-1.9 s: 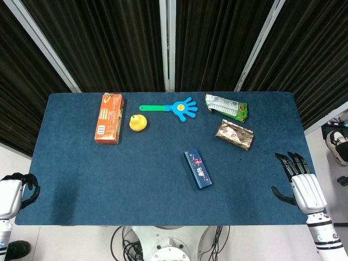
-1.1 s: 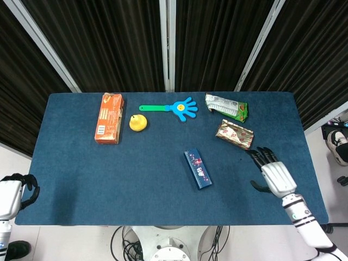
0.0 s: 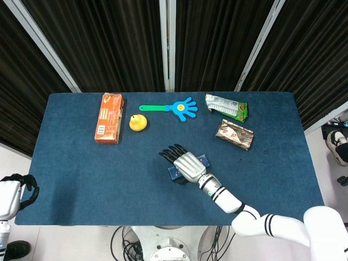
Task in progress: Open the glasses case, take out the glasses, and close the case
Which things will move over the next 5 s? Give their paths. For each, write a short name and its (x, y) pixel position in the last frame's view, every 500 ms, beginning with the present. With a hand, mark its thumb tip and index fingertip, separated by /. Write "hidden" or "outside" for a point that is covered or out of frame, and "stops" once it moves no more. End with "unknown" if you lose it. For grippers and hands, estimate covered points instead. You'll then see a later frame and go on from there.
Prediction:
blue glasses case: (189, 167) (189, 168) (189, 168) (189, 168) (188, 167) (187, 166) (185, 163) (181, 159) (180, 155) (179, 154) (183, 163)
right robot hand: (175, 181)/(159, 153) (186, 177)/(172, 156) (190, 175)/(179, 159) (192, 174)/(182, 160) (192, 172)/(182, 160) (191, 169)/(181, 157) (185, 162)/(175, 149) (178, 151)/(166, 134) (179, 165)/(165, 147) (193, 170)/(179, 152) (194, 181)/(179, 164)

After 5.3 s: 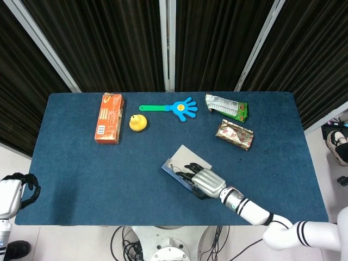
blue glasses case: (186, 169) (184, 178) (188, 181) (199, 190) (199, 190) (199, 190) (199, 188) (194, 178) (188, 165) (187, 160) (185, 160)
thin-framed glasses: (181, 173) (176, 180) (180, 180) (192, 182) (192, 182) (192, 182) (192, 180) (187, 171) (181, 160) (184, 162) (190, 177)
right robot hand: (192, 189)/(176, 173) (174, 184)/(157, 169) (178, 179)/(161, 164) (204, 175)/(191, 159) (196, 179)/(185, 166) (195, 177)/(189, 171) (194, 175)/(188, 170) (189, 166)/(184, 162) (183, 154)/(179, 149) (184, 150)/(179, 144) (182, 151)/(177, 142)

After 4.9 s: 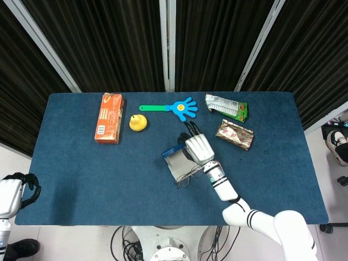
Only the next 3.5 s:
thin-framed glasses: (190, 177) (190, 178) (190, 178) (190, 178) (189, 180) (174, 185) (157, 191) (154, 189)
right robot hand: (183, 149)/(178, 144) (181, 159)/(170, 135) (192, 177)/(186, 170) (192, 178)/(187, 174) (190, 178)/(188, 175) (176, 183)/(173, 181) (168, 185)/(159, 176) (181, 178)/(163, 158)

